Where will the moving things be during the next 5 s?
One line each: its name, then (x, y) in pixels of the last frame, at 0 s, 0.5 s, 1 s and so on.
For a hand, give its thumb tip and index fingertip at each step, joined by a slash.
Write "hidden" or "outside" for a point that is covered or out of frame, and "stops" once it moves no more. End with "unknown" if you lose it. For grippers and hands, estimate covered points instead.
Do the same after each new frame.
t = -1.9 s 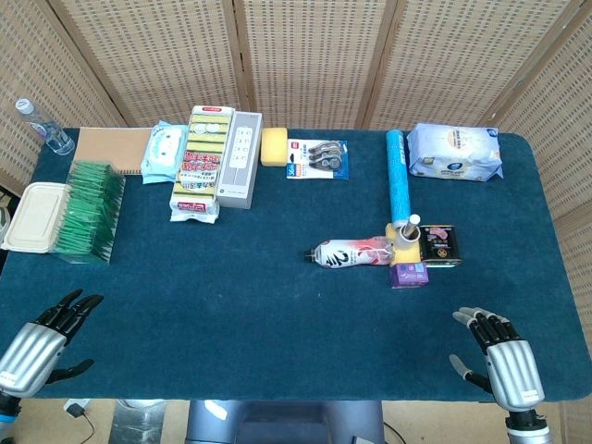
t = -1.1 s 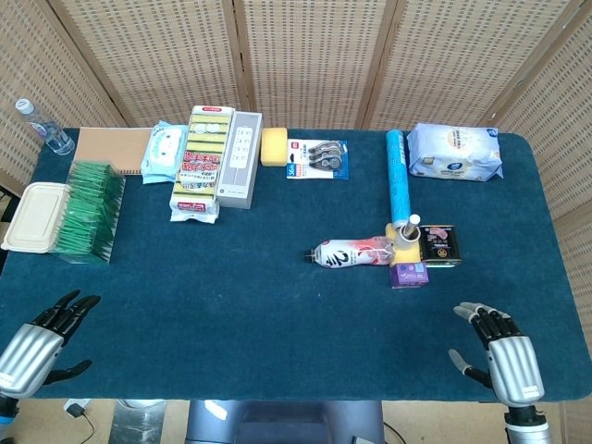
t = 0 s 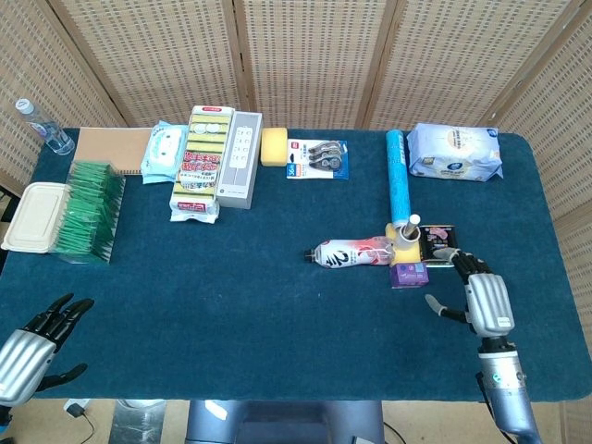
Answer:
right robot hand: (426, 296)/(434, 253) (414, 275)/(422, 230) (413, 266)/(417, 223) (408, 258)/(412, 216) (406, 250)/(410, 209) (405, 245)/(409, 206) (402, 244)/(410, 210) (401, 244)/(411, 215) (400, 242)/(409, 219) (397, 236)/(407, 222) (397, 234)/(406, 224)

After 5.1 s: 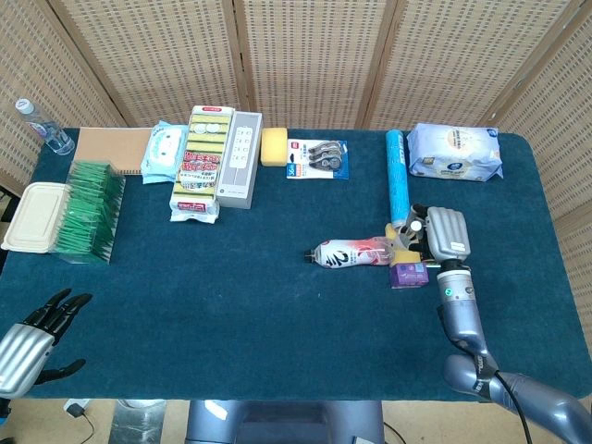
clear test tube with white cap: (410, 232) (411, 233) (411, 234) (413, 234) (417, 237) (435, 251) (447, 283) (454, 295) (439, 301) (424, 312) (413, 326)
left robot hand: (84, 361)/(92, 296) (84, 361)/(91, 296) (84, 361)/(91, 296) (83, 363)/(91, 297) (83, 365)/(91, 300) (83, 371)/(92, 306) stops
right robot hand: (397, 234)/(405, 225) (396, 231)/(406, 223) (396, 227)/(407, 222) (398, 225)/(409, 223) (402, 228)/(414, 226) (416, 241)/(429, 241) (424, 269)/(440, 273) (430, 275)/(446, 281) (417, 284)/(431, 287) (402, 298)/(417, 300) (393, 313)/(407, 315)

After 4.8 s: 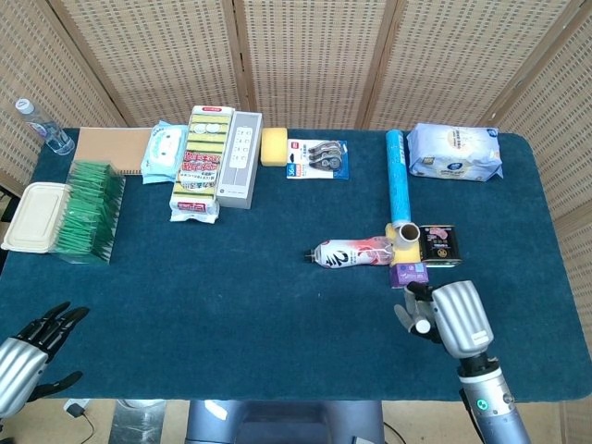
clear test tube with white cap: (417, 321) (408, 334) (399, 334) (389, 307) (383, 275) (388, 246) (398, 234) (405, 229) stops
left robot hand: (81, 373)/(89, 309) (81, 371)/(89, 306) (83, 372)/(91, 308) (83, 371)/(90, 307) (85, 368)/(93, 304) (88, 365)/(97, 300) (89, 362)/(99, 297) (90, 359)/(99, 295) (92, 357)/(102, 293) stops
right robot hand: (396, 306)/(411, 310) (388, 323)/(402, 324) (379, 326)/(392, 325) (369, 296)/(382, 296) (363, 263)/(376, 264) (371, 236)/(383, 236) (382, 226)/(394, 224) (390, 222)/(401, 220) (393, 223)/(404, 221) (390, 224)/(401, 221) (390, 221)/(400, 216)

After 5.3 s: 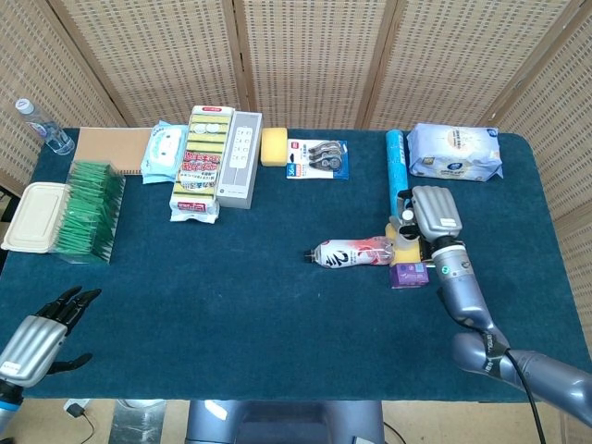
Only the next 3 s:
right robot hand: (391, 217)/(401, 212) (392, 218)/(401, 213) (395, 222)/(404, 212) (402, 224)/(404, 202) (403, 228)/(403, 191) (409, 234)/(415, 187) (438, 241)/(443, 187)

